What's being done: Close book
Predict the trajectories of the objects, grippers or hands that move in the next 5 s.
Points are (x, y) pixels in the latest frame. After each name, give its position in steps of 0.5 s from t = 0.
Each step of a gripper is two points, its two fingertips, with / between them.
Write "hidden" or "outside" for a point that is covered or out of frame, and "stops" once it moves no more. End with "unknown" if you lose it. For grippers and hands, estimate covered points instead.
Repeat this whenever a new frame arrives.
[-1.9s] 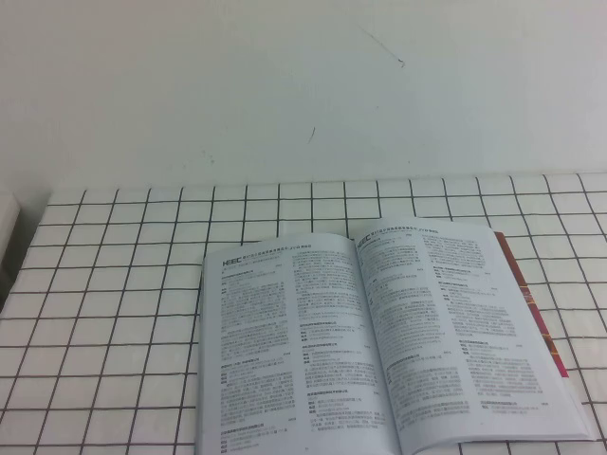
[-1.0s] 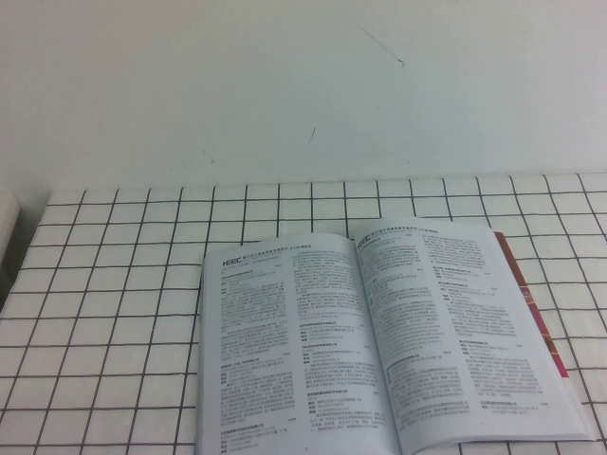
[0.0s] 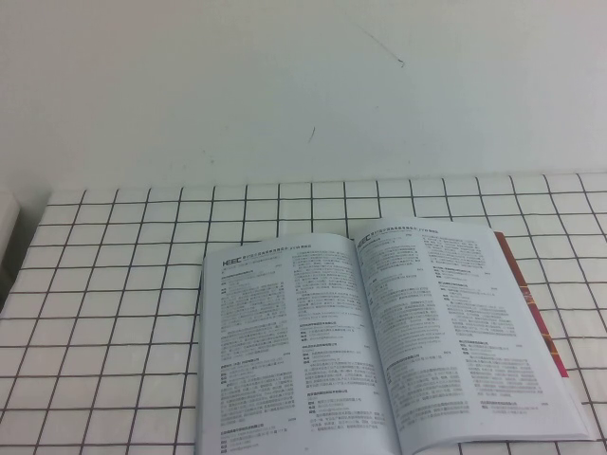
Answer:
HEEC catalogue book: (384, 341) (384, 341) (384, 341) (384, 341) (384, 341) (384, 341) (386, 342) (388, 344) (389, 344) (396, 342) (413, 323)
left gripper: outside outside outside outside outside (68, 264)/(72, 282) (107, 280)/(109, 297) (154, 301)/(155, 316) (213, 327)/(213, 342) (238, 328)/(238, 342) (320, 261)/(320, 276)
right gripper: outside outside outside outside outside (443, 273)/(450, 290) (429, 294)/(438, 309) (412, 320)/(423, 332) (405, 330)/(417, 341) stops

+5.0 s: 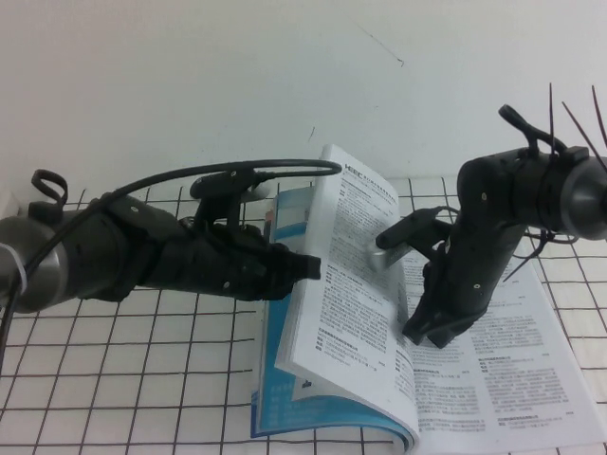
HEEC catalogue book: (413, 323) (404, 323) (417, 327) (444, 332) (472, 338) (477, 339) stops
left gripper: (320, 261)/(320, 276) (367, 248)/(367, 265) (366, 242)/(367, 257) (334, 239)/(336, 251) (301, 236)/(305, 245) (240, 310)/(246, 321) (166, 373)/(175, 385) (118, 383)/(128, 393) outside outside outside
right gripper: (404, 332)/(417, 344) (446, 215)/(459, 229) outside outside outside outside outside outside outside outside outside

